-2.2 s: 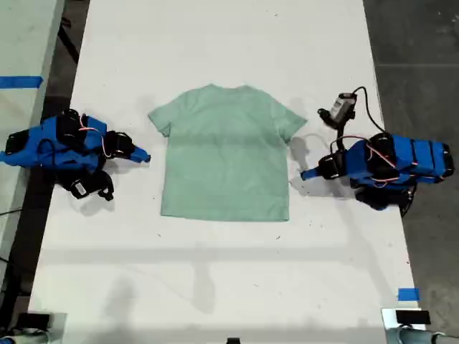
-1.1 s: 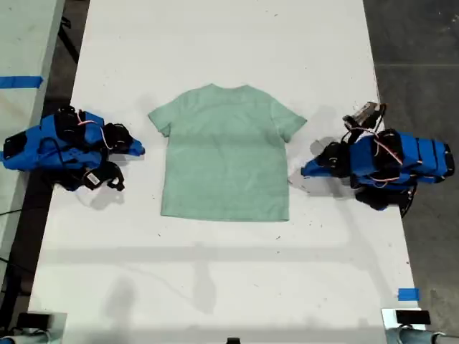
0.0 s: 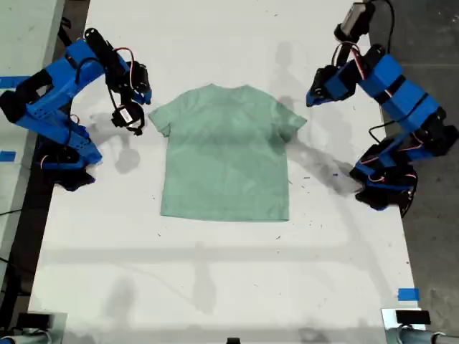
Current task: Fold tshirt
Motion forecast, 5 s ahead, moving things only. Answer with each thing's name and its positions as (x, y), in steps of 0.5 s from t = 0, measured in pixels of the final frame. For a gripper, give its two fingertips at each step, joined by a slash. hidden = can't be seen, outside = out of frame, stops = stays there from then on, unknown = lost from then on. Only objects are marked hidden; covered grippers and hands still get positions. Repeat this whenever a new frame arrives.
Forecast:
green t-shirt: (226, 151) (226, 151) (226, 151) (226, 151) (230, 151) (236, 150) (229, 153) stops
left gripper: (149, 102)/(142, 103) (147, 95)/(140, 95) (146, 94)/(140, 95) (147, 94)/(140, 95) (147, 95)/(141, 96) (148, 96)/(141, 97) (148, 97)/(142, 97) (150, 98)/(143, 99) (151, 99)/(143, 100) (173, 93)/(148, 96) (189, 99)/(157, 104)
right gripper: (308, 104)/(311, 105) (291, 91)/(314, 96) (284, 99)/(314, 104) (284, 118)/(308, 120) (291, 118)/(306, 120) (301, 114)/(304, 115) (265, 102)/(269, 104) (226, 125)/(246, 127) (237, 121)/(266, 124) (259, 124)/(287, 128) (269, 131)/(295, 135)

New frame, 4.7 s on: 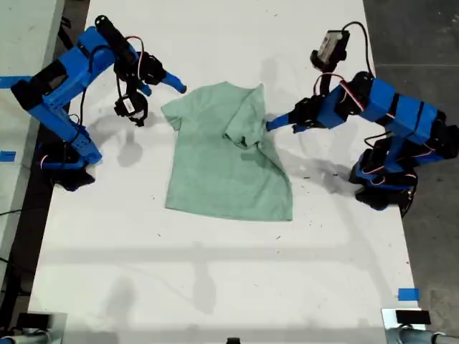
green t-shirt: (226, 155) (226, 155) (217, 150) stops
left gripper: (184, 90)/(150, 95) (191, 105)/(162, 110) (171, 115)/(167, 115) (190, 114)/(184, 115) (208, 114)/(202, 114) (193, 127)/(187, 127) (170, 144)/(164, 143) (158, 152)/(149, 149) stops
right gripper: (268, 128)/(294, 132) (270, 134)/(296, 138) (278, 137)/(303, 143) (280, 138)/(304, 144) (281, 139)/(305, 145) (289, 146)/(306, 150) (299, 155)/(306, 158) (296, 158)/(301, 161) (276, 176)/(293, 174) (260, 186)/(282, 182) (251, 186)/(265, 185)

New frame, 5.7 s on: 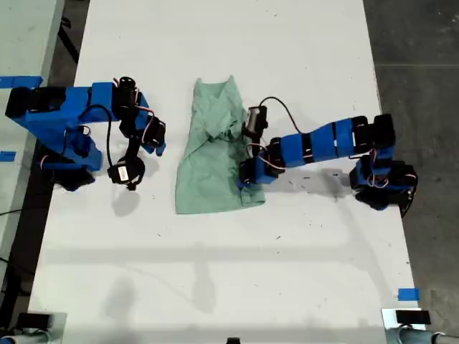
green t-shirt: (219, 150) (217, 150) (217, 150) (217, 150) (207, 151) (202, 151) (205, 149) (208, 148) stops
left gripper: (159, 155)/(151, 152) (159, 156)/(151, 153) (176, 160)/(153, 155) (193, 172)/(160, 170) (178, 178)/(163, 178) (177, 170)/(172, 170) (190, 166)/(184, 165) (200, 167)/(192, 165) (184, 173)/(172, 168) (163, 180)/(144, 174) (189, 182)/(159, 178)
right gripper: (239, 186)/(242, 188) (224, 179)/(253, 177) (237, 174)/(269, 171) (245, 176)/(276, 173) (249, 176)/(279, 174) (251, 176)/(279, 175) (252, 177)/(279, 176) (253, 178)/(280, 177) (264, 182)/(291, 182) (273, 188)/(300, 189) (248, 194)/(275, 191)

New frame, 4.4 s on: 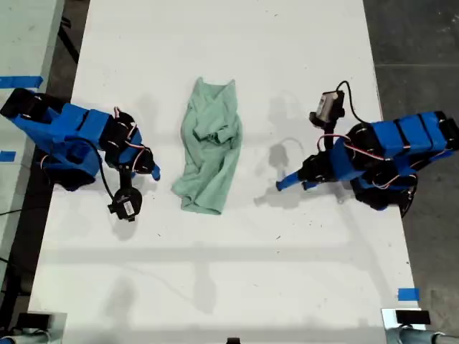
green t-shirt: (209, 147) (209, 147) (209, 147) (211, 149) (212, 151) (215, 169) (219, 170) (222, 165) (223, 156) (224, 147) (224, 145)
left gripper: (157, 179)/(141, 173) (186, 182)/(155, 177) (202, 180)/(174, 181) (200, 184)/(182, 184) (199, 189)/(190, 188) (200, 200)/(196, 198) (206, 177)/(201, 176) (203, 159)/(196, 158) (195, 144)/(184, 141) (187, 128)/(172, 125) (175, 138)/(160, 136)
right gripper: (278, 186)/(304, 188) (255, 193)/(283, 190) (219, 201)/(244, 195) (224, 202)/(239, 199) (228, 203)/(235, 202) (235, 209)/(239, 210) (237, 178)/(241, 180) (246, 157)/(254, 160) (259, 143)/(275, 146) (273, 128)/(296, 132) (284, 143)/(302, 147)

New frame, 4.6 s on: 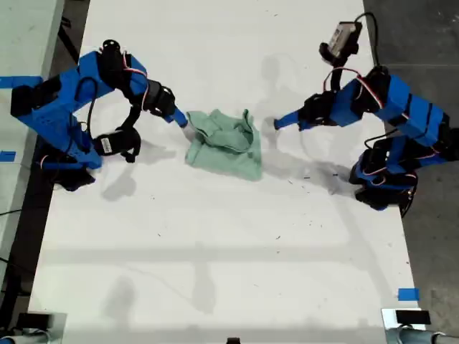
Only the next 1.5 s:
left gripper: (185, 125)/(169, 122) (173, 141)/(158, 139) (161, 157)/(147, 157) (151, 169)/(138, 171)
right gripper: (275, 125)/(300, 130) (286, 147)/(303, 151) (296, 169)/(306, 173) (305, 186)/(308, 190)

